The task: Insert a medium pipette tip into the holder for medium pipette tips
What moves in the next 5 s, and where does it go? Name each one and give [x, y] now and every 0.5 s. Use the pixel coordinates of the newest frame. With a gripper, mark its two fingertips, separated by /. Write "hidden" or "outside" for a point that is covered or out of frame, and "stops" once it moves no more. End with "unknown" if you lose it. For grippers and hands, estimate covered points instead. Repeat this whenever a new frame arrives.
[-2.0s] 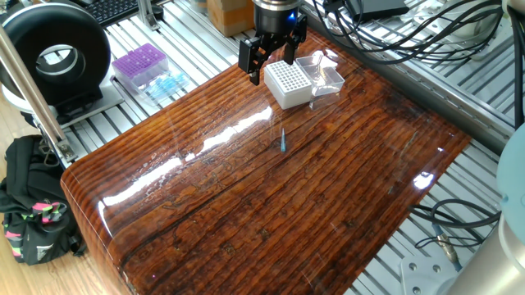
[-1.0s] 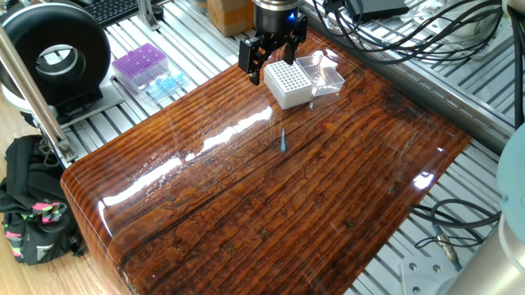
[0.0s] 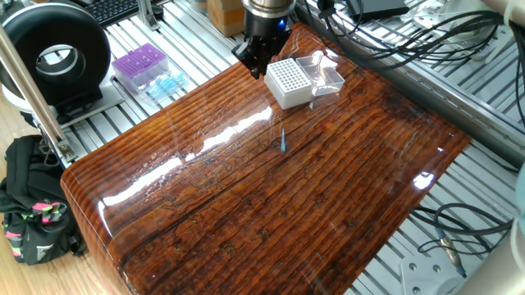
gripper: [255, 76]/[256, 75] [254, 81]/[254, 81] [262, 89]/[262, 89] [273, 98]/[273, 98] [271, 110]/[272, 110] [268, 114]/[268, 114] [269, 116]/[269, 116] [269, 120]/[270, 120] [269, 122]/[270, 122] [266, 121]/[267, 121] [264, 121]/[265, 121]

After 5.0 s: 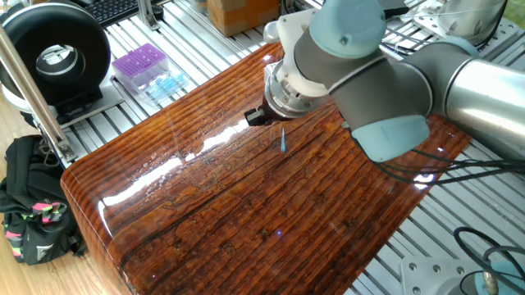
gripper: [264, 122]/[265, 122] [268, 125]/[269, 125] [271, 130]/[271, 130] [271, 133]/[272, 132] [271, 133]/[272, 132] [273, 133]/[273, 132] [276, 134]/[276, 134] [269, 126]/[269, 126] [279, 135]/[280, 135] [286, 138]/[292, 135] [276, 139]/[295, 129]

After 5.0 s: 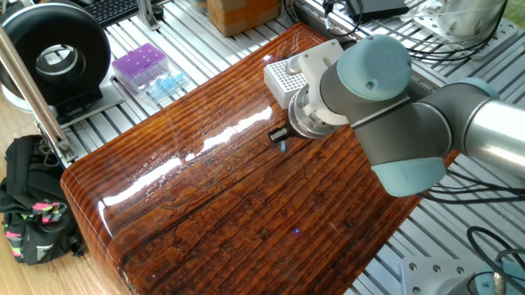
gripper: [274, 135]/[293, 126] [271, 134]/[290, 126] [273, 134]/[291, 127] [276, 137]/[293, 130] [273, 141]/[290, 133] [271, 144]/[288, 137] [272, 142]/[289, 135] [272, 140]/[288, 134] [273, 144]/[289, 138] stops

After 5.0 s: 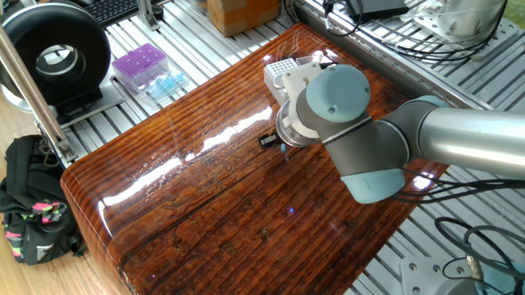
gripper: [272, 142]/[288, 136] [274, 145]/[289, 139] [273, 145]/[289, 140] [275, 146]/[289, 141] [277, 149]/[290, 145] [281, 150]/[292, 147] [283, 149]/[292, 146] [285, 147]/[292, 145] [282, 144]/[293, 140] [280, 140]/[292, 134] [278, 135]/[289, 130]

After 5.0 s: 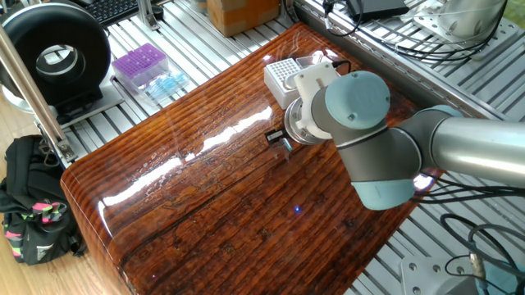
gripper: [278, 133]/[290, 128] [276, 132]/[288, 127] [276, 131]/[288, 126] [274, 137]/[285, 132] [265, 125]/[276, 119] [268, 125]/[280, 119] [278, 130]/[289, 125] [282, 134]/[294, 129] [284, 138]/[295, 133] [284, 140]/[295, 135] [286, 145]/[298, 140]

